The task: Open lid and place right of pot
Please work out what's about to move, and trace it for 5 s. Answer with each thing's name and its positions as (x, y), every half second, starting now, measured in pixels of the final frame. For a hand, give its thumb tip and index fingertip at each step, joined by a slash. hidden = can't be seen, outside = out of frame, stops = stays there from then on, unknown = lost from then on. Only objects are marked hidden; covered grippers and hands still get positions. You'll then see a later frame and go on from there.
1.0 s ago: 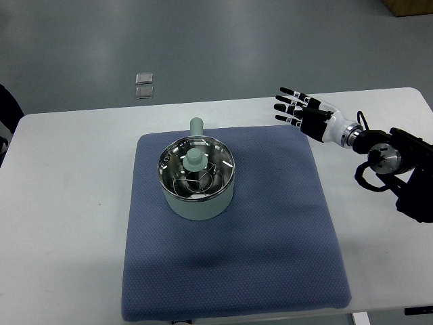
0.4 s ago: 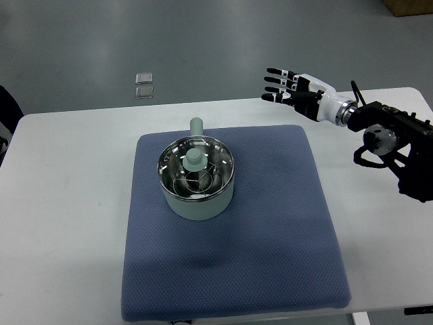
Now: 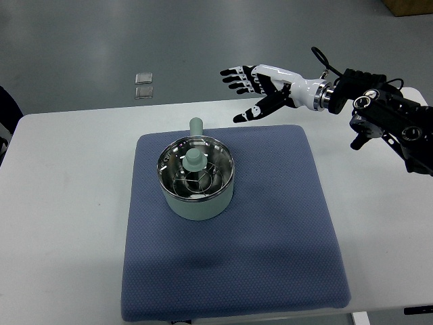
white and black robot hand: (234, 121)/(221, 73) (224, 150)/(177, 117) (206, 165)/(151, 145) (204, 161)/(156, 143) (204, 161)/(160, 146) (205, 163)/(164, 151) (205, 163)/(170, 154) (203, 162)/(178, 158) (202, 160)/(184, 159) (201, 159)/(183, 158) (198, 158)/(180, 157)

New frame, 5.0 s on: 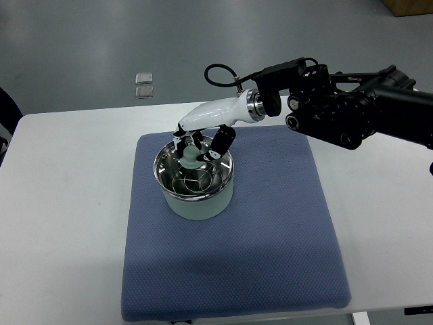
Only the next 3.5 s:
glass lid with green knob: (194, 166) (204, 148) (215, 131) (254, 132) (264, 155) (267, 161) (270, 166) (272, 169)
white and black robot hand: (198, 158)/(180, 157) (210, 140)/(192, 138) (222, 122)/(204, 118) (262, 124)/(246, 118) (274, 148)/(258, 142) (273, 145)/(256, 122) (272, 142)/(254, 101) (271, 140)/(252, 89)

